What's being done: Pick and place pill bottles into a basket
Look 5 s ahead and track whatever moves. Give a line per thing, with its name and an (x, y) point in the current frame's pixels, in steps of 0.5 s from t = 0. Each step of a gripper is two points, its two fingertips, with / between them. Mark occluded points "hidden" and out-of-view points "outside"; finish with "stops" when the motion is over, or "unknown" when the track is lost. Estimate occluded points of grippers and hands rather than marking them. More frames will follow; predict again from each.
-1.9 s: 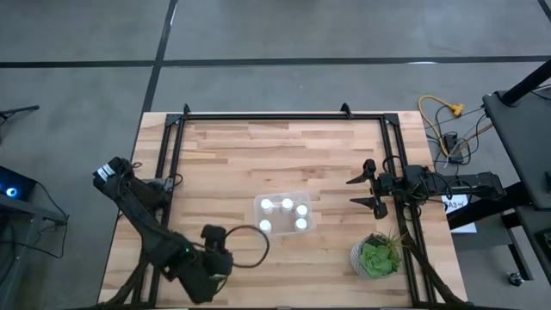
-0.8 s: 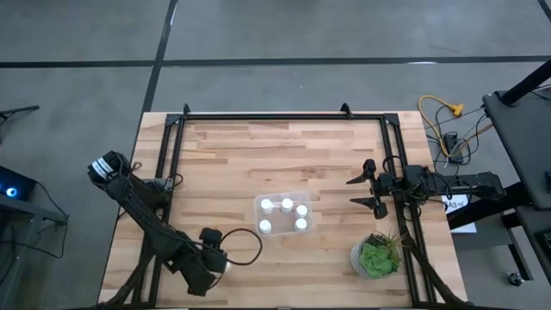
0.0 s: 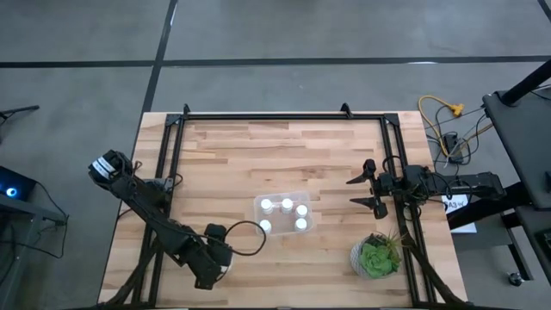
white pill bottle: (226, 265) (226, 265) (226, 264) (249, 235) (274, 211) (288, 216) (288, 219) stops
robot's left gripper: (229, 254)/(224, 272) (228, 256)/(224, 271) (227, 259)/(225, 268) (249, 234)/(247, 243) (269, 204)/(269, 213) (284, 210)/(283, 218) (286, 212)/(286, 220) (287, 214)/(287, 223) (286, 214)/(286, 227) (288, 212)/(286, 226) (294, 205)/(293, 220)

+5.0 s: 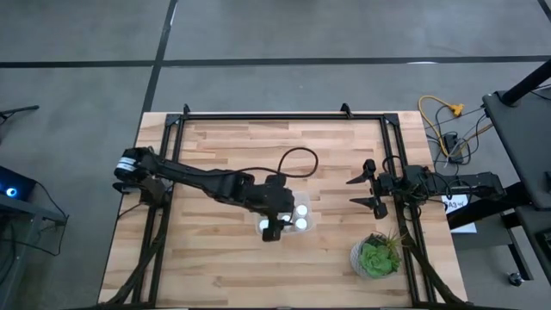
robot's left gripper: (294, 205)/(293, 220) (294, 199)/(291, 214) (274, 184)/(272, 198) (219, 172)/(214, 185) (211, 170)/(206, 184) (211, 175)/(207, 188) (218, 178)/(217, 191) (220, 178)/(219, 190) stops

